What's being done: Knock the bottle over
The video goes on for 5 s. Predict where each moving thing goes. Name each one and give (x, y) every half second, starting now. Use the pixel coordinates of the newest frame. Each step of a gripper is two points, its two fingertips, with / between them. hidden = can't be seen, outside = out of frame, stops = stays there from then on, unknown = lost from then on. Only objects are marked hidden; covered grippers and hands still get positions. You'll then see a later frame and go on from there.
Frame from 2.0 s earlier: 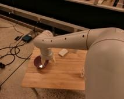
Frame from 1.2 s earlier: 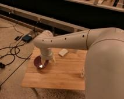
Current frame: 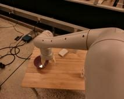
robot's right gripper: (43, 66)/(55, 65) (43, 66)/(55, 65) (47, 70)/(59, 69) (50, 78)/(62, 78) (55, 84)/(67, 86) (62, 88)/(74, 92) (65, 86)/(77, 91) (68, 85)/(80, 91) (68, 85)/(80, 91) (68, 85)/(80, 91) (70, 83)/(82, 90)

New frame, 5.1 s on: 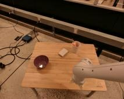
white plastic bottle: hidden hidden (85, 71) (85, 71) (85, 71) (85, 71) (83, 69) (80, 68) (78, 66) (78, 65) (79, 64)
robot's right gripper: (72, 83)/(83, 89) (78, 83)/(89, 92) (86, 85)/(97, 96) (93, 85)/(105, 97) (95, 79)/(106, 90) (90, 70)/(100, 79) (80, 65)/(90, 72) (75, 62)/(84, 68) (74, 59)/(83, 66) (72, 55)/(81, 61) (72, 53)/(81, 59)

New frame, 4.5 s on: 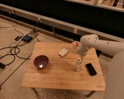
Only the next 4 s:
white plastic bottle: (78, 65) (79, 64) (79, 64) (79, 64) (79, 64) (77, 62) (76, 62) (74, 68) (69, 80)
robot's right gripper: (72, 55)/(81, 61) (72, 53)/(81, 59) (76, 57)/(86, 62) (76, 59)/(86, 65) (74, 57)/(83, 62) (71, 53)/(80, 58) (67, 51)/(76, 57) (63, 52)/(71, 57) (64, 53)/(73, 59)

